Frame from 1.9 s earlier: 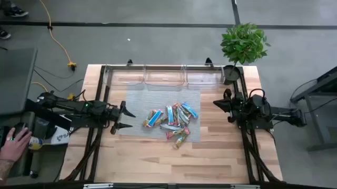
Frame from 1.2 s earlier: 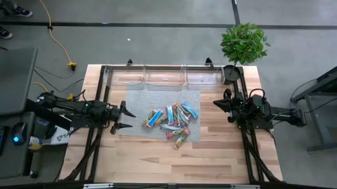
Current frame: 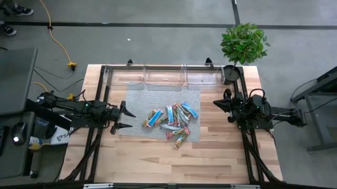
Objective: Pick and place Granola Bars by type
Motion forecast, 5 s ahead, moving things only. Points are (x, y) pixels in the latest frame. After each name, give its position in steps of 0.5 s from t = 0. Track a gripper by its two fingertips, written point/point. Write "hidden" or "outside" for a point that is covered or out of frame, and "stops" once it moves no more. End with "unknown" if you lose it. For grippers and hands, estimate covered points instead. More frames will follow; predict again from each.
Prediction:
robot's left gripper: (136, 118)/(133, 127) (136, 115)/(134, 124) (136, 110)/(135, 115) (136, 108)/(135, 112) (136, 106)/(135, 110) (136, 105)/(135, 109) (127, 90)/(130, 96) (133, 99)/(139, 106) (140, 107)/(146, 111) (146, 111)/(152, 116) (147, 113)/(152, 118)
robot's right gripper: (213, 103)/(213, 103) (213, 103)/(213, 103) (213, 103)/(213, 103) (214, 102)/(214, 102) (214, 102)/(214, 102) (214, 101)/(214, 101) (211, 93)/(211, 93) (196, 93)/(196, 93) (203, 95)/(203, 95) stops

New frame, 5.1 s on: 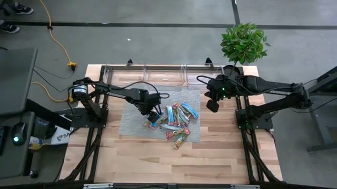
green and gold granola bar: (150, 118) (150, 118) (150, 115) (143, 104) (135, 90) (126, 77) hidden hidden hidden hidden hidden
robot's left gripper: (148, 115)/(153, 120) (148, 114)/(152, 118) (151, 114)/(152, 115) (133, 85)/(135, 86) (119, 71)/(120, 71) (125, 75)/(130, 76) (131, 67)/(137, 69) (142, 75)/(142, 80) (147, 91)/(146, 98) (147, 89)/(147, 96) (147, 88)/(147, 95)
robot's right gripper: (204, 95)/(204, 95) (204, 95)/(204, 95) (204, 95)/(204, 95) (204, 95)/(204, 95) (202, 92)/(202, 92) (202, 92)/(202, 92) (193, 113)/(193, 113) (190, 140)/(187, 134) (182, 140)/(178, 134) (183, 145)/(179, 138) (180, 146)/(176, 139)

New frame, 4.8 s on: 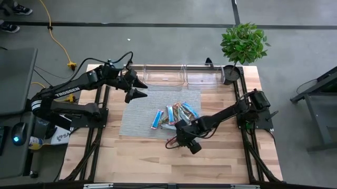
green and gold granola bar: (180, 141) (179, 141) (179, 141) hidden hidden hidden (163, 124) (152, 105) (145, 89) (141, 82) (140, 80)
robot's left gripper: (147, 88)/(147, 95) (147, 88)/(147, 95) (147, 88)/(147, 95) (147, 88)/(147, 95) (147, 88)/(147, 95) (147, 88)/(147, 95) (147, 87)/(147, 94) (145, 90)/(145, 98) (151, 86)/(148, 96) (153, 83)/(151, 92) (152, 82)/(152, 87)
robot's right gripper: (183, 145)/(179, 139) (182, 151)/(178, 144) (181, 148)/(177, 142) (181, 146)/(178, 140) (181, 143)/(179, 138) (177, 142)/(176, 138) (164, 129)/(163, 125) (151, 108)/(150, 103) (142, 93)/(142, 89) (138, 85)/(138, 80) (139, 83)/(139, 78)

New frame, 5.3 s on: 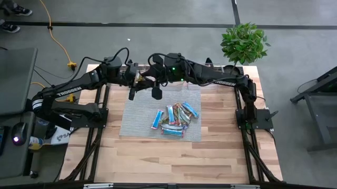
green and gold granola bar: (140, 78) (141, 69) (132, 70) (129, 75) (130, 78) stops
robot's left gripper: (152, 82)/(152, 86) (150, 72)/(151, 76) (128, 67)/(131, 68) (127, 77)/(132, 78) (140, 73)/(145, 76) (143, 74)/(141, 78) stops
robot's right gripper: (140, 82)/(140, 77) (158, 71)/(160, 63) (176, 90)/(178, 83) (175, 97)/(176, 89) (179, 104)/(179, 97) (173, 115)/(177, 111) (174, 115)/(179, 112) stops

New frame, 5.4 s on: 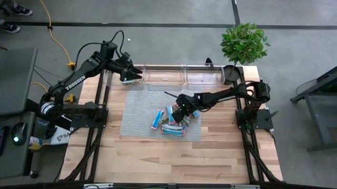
robot's right gripper: (174, 118)/(178, 115) (173, 117)/(177, 114) (170, 116)/(172, 114) (167, 116)/(169, 114) (166, 124)/(165, 121) (164, 116)/(164, 112) (164, 125)/(162, 120) (164, 126)/(162, 120) (165, 120)/(164, 114) (165, 119)/(165, 114) (164, 117)/(163, 111)

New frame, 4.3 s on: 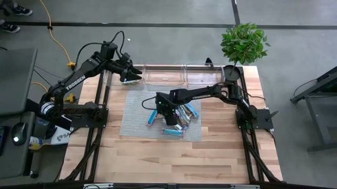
robot's right gripper: (165, 118)/(164, 113) (164, 118)/(163, 112) (164, 116)/(163, 111) (165, 117)/(163, 112) (164, 119)/(163, 113) (164, 119)/(163, 115) (158, 119)/(157, 115) (160, 119)/(159, 115) (161, 119)/(160, 114) (162, 122)/(160, 117) (162, 119)/(161, 115)

